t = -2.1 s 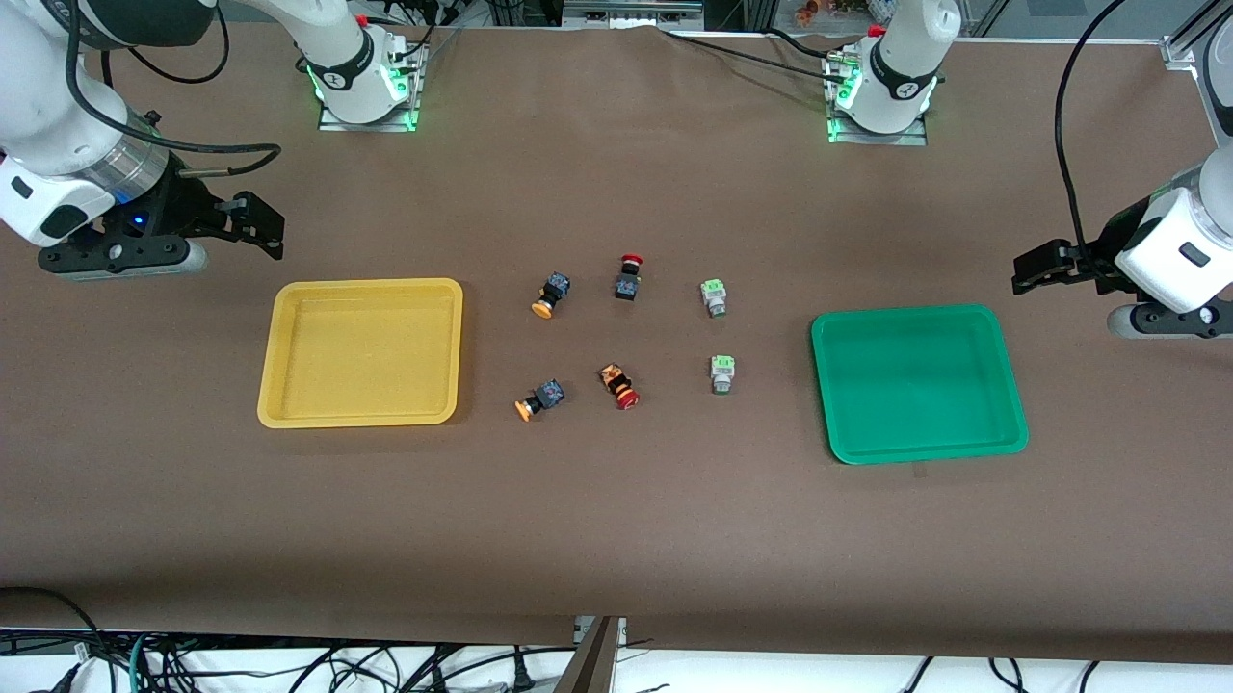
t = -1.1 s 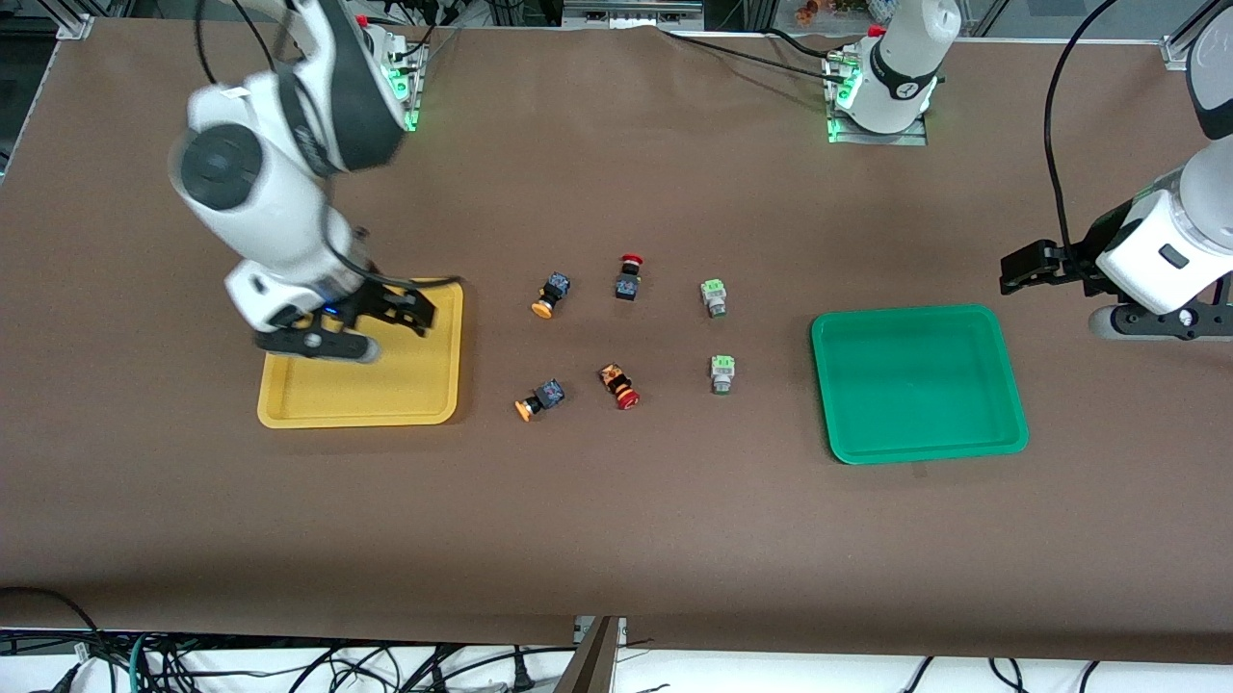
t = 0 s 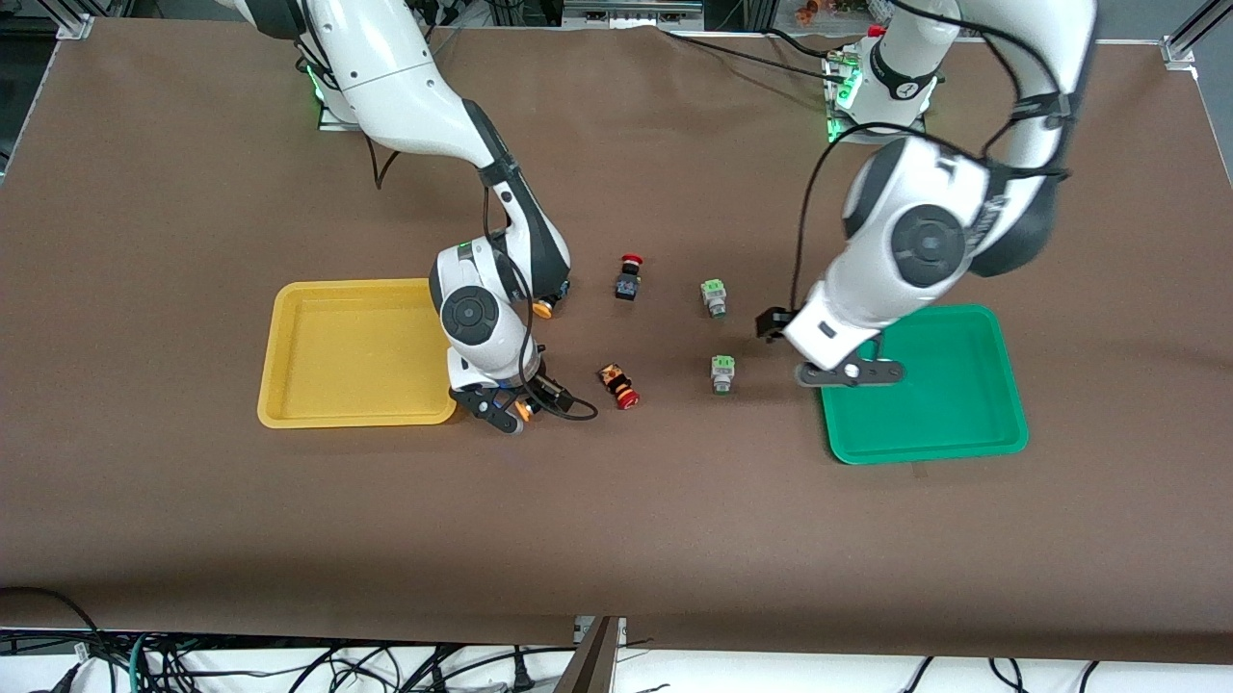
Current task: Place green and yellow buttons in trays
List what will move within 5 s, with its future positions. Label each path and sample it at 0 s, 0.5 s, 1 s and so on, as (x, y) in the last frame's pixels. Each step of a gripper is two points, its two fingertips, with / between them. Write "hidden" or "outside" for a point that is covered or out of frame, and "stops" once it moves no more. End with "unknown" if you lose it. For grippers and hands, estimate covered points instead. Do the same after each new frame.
yellow button with black body: (539, 400) (532, 401) (477, 403) (366, 398) (344, 389) stops
yellow button with black body: (551, 295) (551, 295) (551, 295) (551, 295) (551, 295) (551, 295) (551, 295) (551, 295) (550, 294) (527, 297) (434, 327)
green button with grey body: (713, 296) hidden hidden hidden hidden hidden hidden (921, 356) hidden (921, 356) (921, 356)
robot's left gripper: (768, 336)/(827, 335) (706, 304)/(757, 295) (698, 305)/(745, 296) (702, 305)/(730, 300) (722, 319)/(743, 315) (847, 354)/(869, 353) (909, 360)/(930, 359) (901, 376)/(942, 376) (810, 385)/(859, 392) (733, 393)/(781, 400) (702, 375)/(749, 383)
robot's right gripper: (519, 380)/(559, 404) (526, 386)/(556, 405) (471, 390)/(495, 399) (349, 389)/(377, 391) (334, 380)/(361, 382) (345, 370)/(389, 377) (449, 327)/(492, 342) (527, 286)/(567, 303) (536, 280)/(572, 295) (533, 293)/(552, 300) (419, 322)/(441, 327)

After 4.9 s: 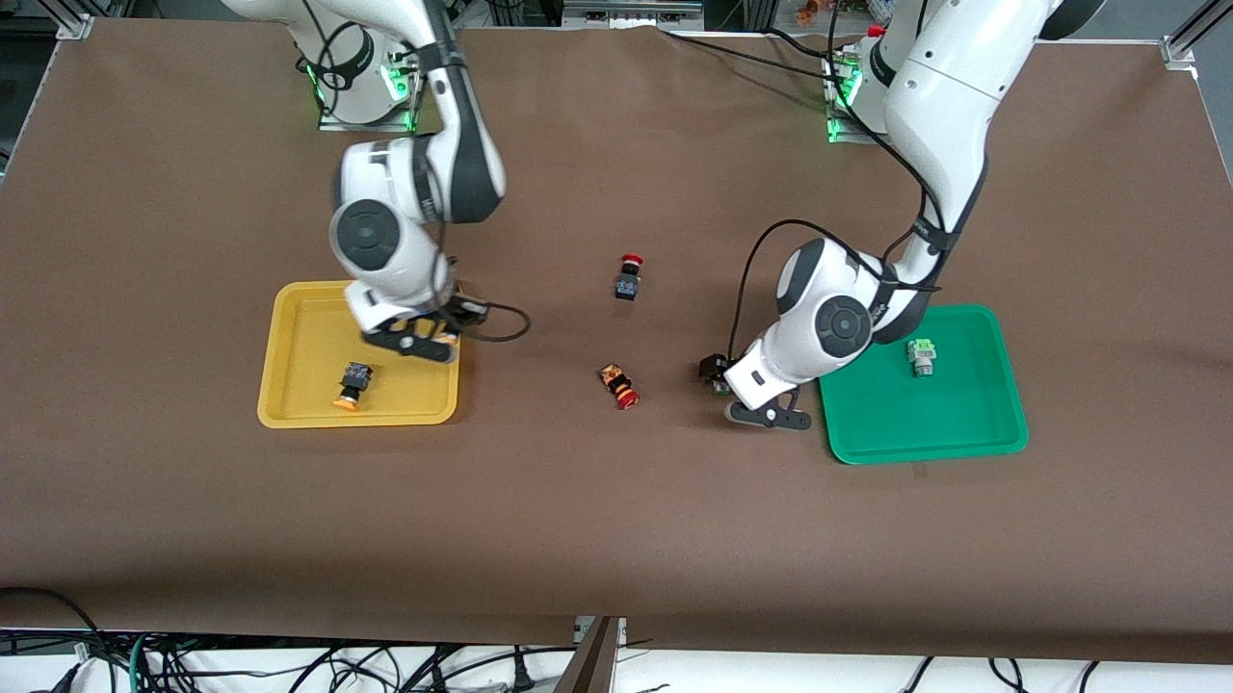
yellow button with black body: (445, 320) (405, 346) (401, 359) stops
robot's left gripper: (708, 379)/(756, 388) (692, 368)/(736, 374) (721, 378)/(742, 380) (818, 382)/(841, 383) (871, 369)/(893, 369) (861, 375)/(903, 376) (907, 401)/(968, 401) (950, 389)/(1019, 388) (1017, 298)/(1094, 293) (997, 262)/(1070, 257) (1004, 262)/(1078, 257)
robot's right gripper: (449, 313)/(471, 319) (377, 347)/(399, 351) (387, 348)/(433, 355) (367, 340)/(427, 345) (322, 330)/(388, 334) (266, 325)/(334, 324) (210, 294)/(277, 292) (181, 267)/(250, 265) (194, 268)/(264, 263) (168, 251)/(242, 248) (200, 240)/(274, 233)

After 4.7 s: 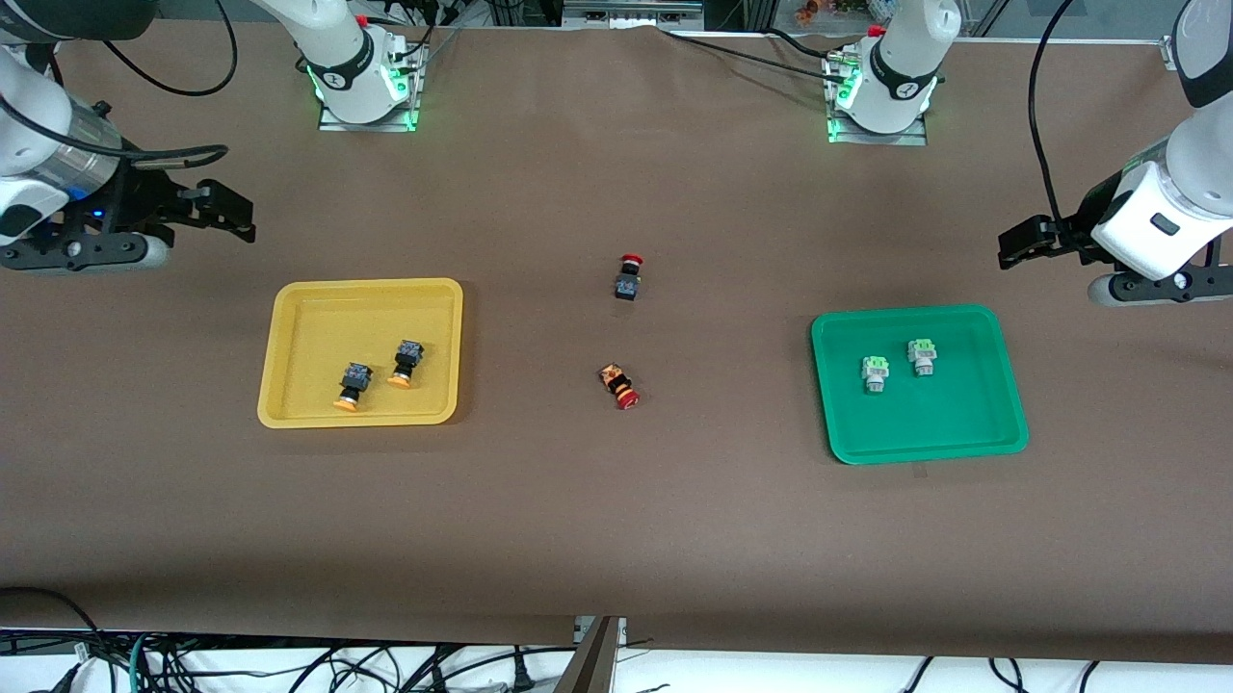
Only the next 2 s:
robot's right gripper: (177, 242)/(250, 238) (212, 241)/(285, 233) (231, 262)/(303, 253) (249, 270)/(320, 259) (246, 271)/(318, 260)

